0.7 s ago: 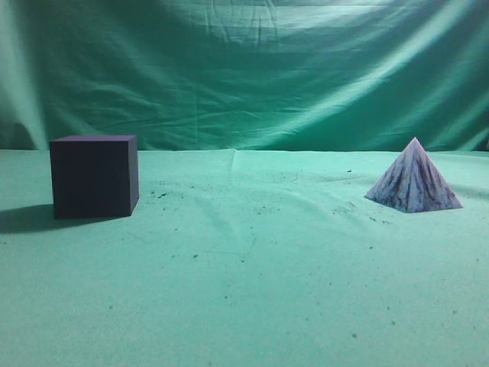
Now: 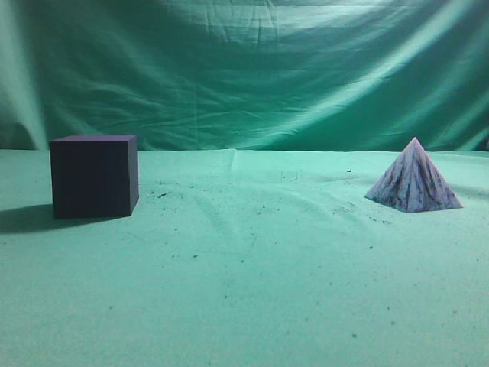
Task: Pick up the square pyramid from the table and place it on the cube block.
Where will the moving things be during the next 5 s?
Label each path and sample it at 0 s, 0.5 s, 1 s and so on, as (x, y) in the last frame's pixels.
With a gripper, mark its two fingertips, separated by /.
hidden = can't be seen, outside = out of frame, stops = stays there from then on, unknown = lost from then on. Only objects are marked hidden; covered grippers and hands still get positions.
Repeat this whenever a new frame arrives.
marbled square pyramid: (414, 182) (414, 182) (414, 182) (414, 182) (414, 182) (414, 182) (414, 182) (417, 182) (353, 154) (236, 105) (119, 56)
black two-finger gripper: outside outside outside outside (405, 125)/(487, 124) (394, 172)/(477, 169) (390, 207)/(463, 201) (397, 206)/(456, 199) (334, 173)/(389, 168) (218, 114)/(273, 115) (102, 55)/(156, 62)

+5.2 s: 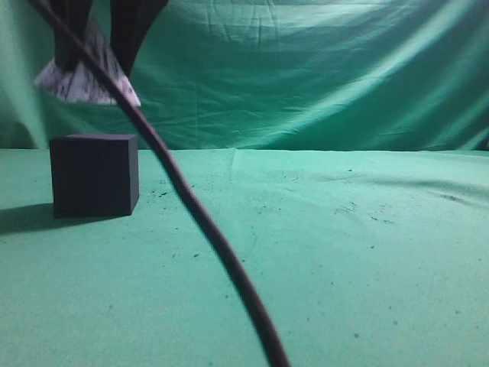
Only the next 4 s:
marbled square pyramid: (88, 71) (95, 110) stops
black two-finger gripper: (66, 69)/(121, 76) (76, 104)/(121, 107) outside outside outside outside outside outside outside

